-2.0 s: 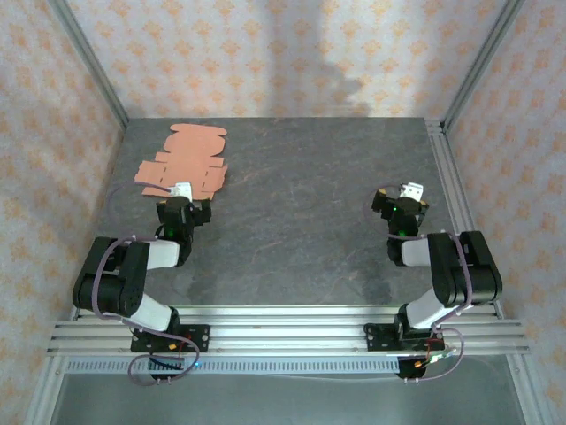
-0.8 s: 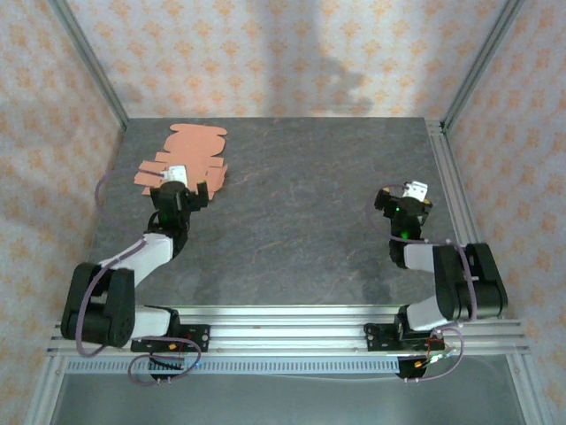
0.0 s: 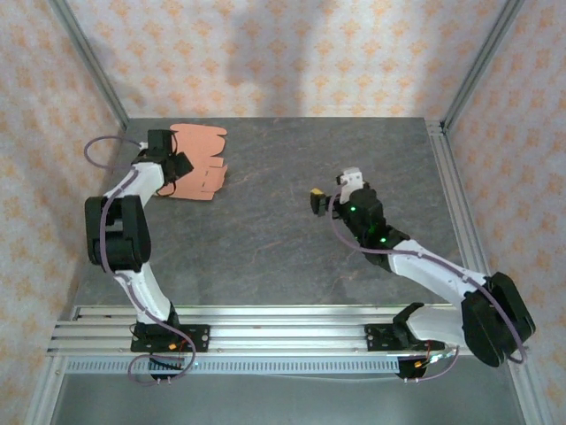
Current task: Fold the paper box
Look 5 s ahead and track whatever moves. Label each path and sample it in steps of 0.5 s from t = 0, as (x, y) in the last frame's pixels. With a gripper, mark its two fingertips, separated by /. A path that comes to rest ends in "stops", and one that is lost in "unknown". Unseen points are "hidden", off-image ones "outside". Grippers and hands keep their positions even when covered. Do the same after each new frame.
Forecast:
pink paper box: (187, 166) (203, 175) (221, 186) (231, 192) (232, 194) (250, 215) (264, 223) (264, 223) (264, 222) (265, 223) (276, 228)
robot's left gripper: (162, 178)/(183, 166) (179, 196)/(197, 181) (241, 209)/(261, 195) (220, 174)/(242, 161) (206, 188)/(224, 177) (220, 215)/(238, 200) (233, 217)/(253, 202) (230, 197)/(253, 185) (235, 211)/(247, 205) (234, 211)/(248, 204) (226, 208)/(250, 202)
robot's right gripper: (318, 190)/(349, 183) (293, 198)/(323, 189) (295, 191)/(326, 187) (306, 186)/(336, 189) (302, 190)/(331, 194) (307, 192)/(336, 198) (315, 210)/(339, 221) (303, 217)/(315, 229) (302, 216)/(313, 228) (301, 218)/(302, 219) (320, 213)/(320, 213)

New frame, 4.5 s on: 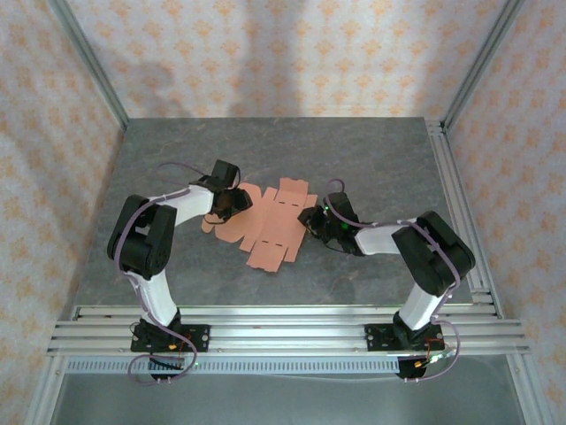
pink paper box: (264, 222) (275, 228) (286, 234) (295, 238) (300, 235) (306, 232) (306, 233) (309, 229) (296, 223) (287, 217) (281, 216)
robot's left gripper: (235, 211)/(247, 205) (225, 209)/(248, 201) (253, 218)/(271, 217) (274, 227)/(285, 227) (281, 226)/(286, 225) (283, 224)/(288, 223) (283, 223)/(289, 222) (282, 221)/(294, 220) (250, 208)/(268, 203) (234, 214)/(256, 206) (225, 219)/(252, 207)
robot's right gripper: (300, 217)/(304, 222) (315, 217)/(315, 217) (326, 218)/(326, 218) (331, 215)/(331, 215) (333, 218)/(352, 221) (343, 217)/(355, 223) (344, 221)/(347, 223) (349, 222)/(349, 222) (344, 213)/(344, 213) (324, 204)/(324, 204) (315, 204)/(315, 204)

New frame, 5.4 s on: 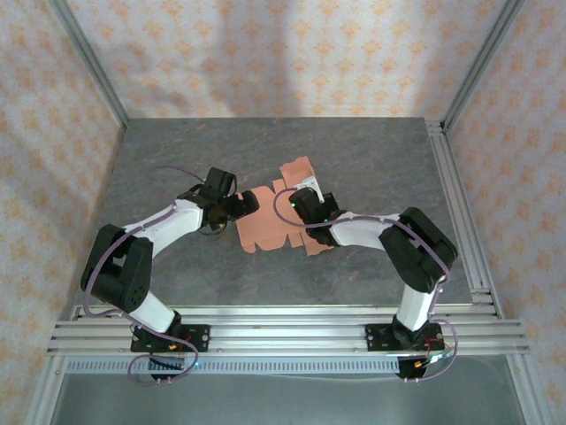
pink paper box: (287, 212) (279, 217) (286, 212) (280, 217) (275, 223) (274, 228) stops
robot's left gripper: (226, 218)/(252, 205) (227, 216)/(253, 204) (227, 216)/(253, 203) (228, 215)/(254, 203) (237, 192)/(264, 181) (272, 165)/(296, 160) (285, 175)/(307, 174) (283, 184)/(306, 183) (284, 178)/(307, 177) (285, 179)/(307, 179) (283, 190)/(302, 189)
robot's right gripper: (322, 199)/(322, 199) (313, 203)/(314, 203) (319, 199)/(320, 199) (321, 198)/(321, 198) (311, 203)/(312, 203) (311, 206)/(311, 206) stops

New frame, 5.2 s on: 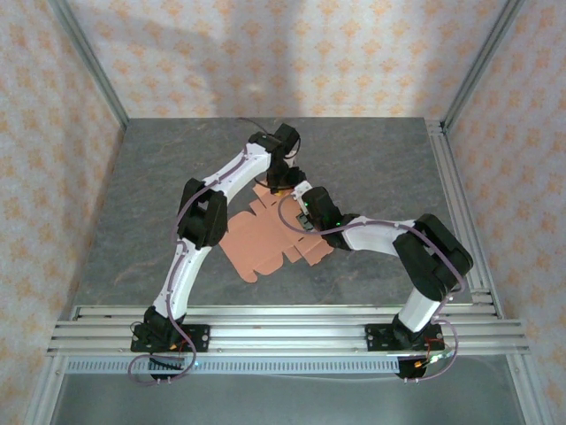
robot's left gripper: (286, 193)/(301, 191) (295, 192)/(299, 191) (296, 191)/(300, 190) (288, 191)/(303, 187) (243, 180)/(272, 174) (234, 187)/(251, 180) (251, 195)/(266, 190) (258, 197)/(272, 193) (265, 197)/(278, 194) (273, 216)/(286, 214) (271, 212)/(285, 210)

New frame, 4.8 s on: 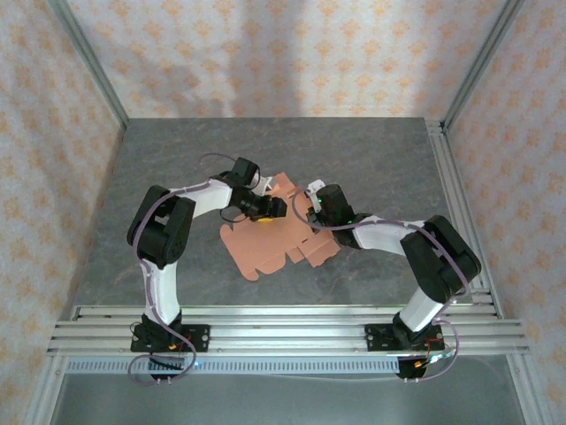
pink paper box: (279, 228) (277, 228) (279, 228) (277, 225) (282, 219) (291, 212) (286, 212) (281, 210) (282, 213) (282, 216) (282, 218)
robot's left gripper: (273, 217)/(287, 215) (273, 206)/(287, 204) (266, 206)/(285, 204) (231, 187)/(255, 179) (227, 190)/(251, 180) (228, 183)/(251, 172) (219, 181)/(242, 169) (209, 184)/(232, 171) (216, 167)/(235, 157) (247, 170)/(260, 167) (252, 184)/(264, 183)
robot's right gripper: (314, 208)/(314, 208) (314, 208)/(314, 208) (315, 208)/(315, 208) (310, 200)/(310, 199) (312, 192)/(312, 192) (314, 189)/(314, 189) (305, 187)/(305, 187) (295, 186)/(295, 186) (296, 189)/(296, 189) stops

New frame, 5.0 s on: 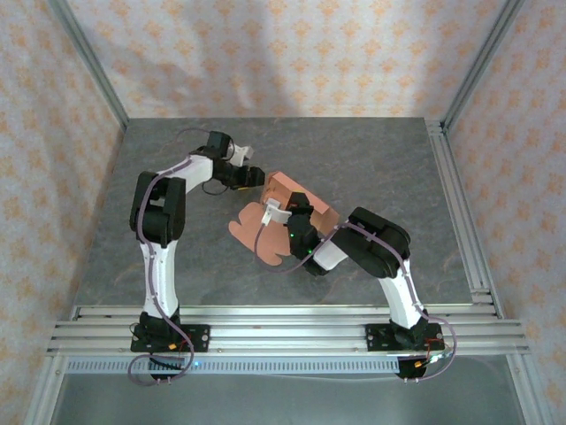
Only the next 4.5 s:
robot's left gripper: (252, 184)/(265, 182) (254, 187)/(266, 187) (256, 188)/(268, 190) (256, 188)/(269, 191) (259, 193)/(272, 197) (258, 193)/(271, 197) (250, 187)/(263, 190) (249, 190)/(262, 192) stops

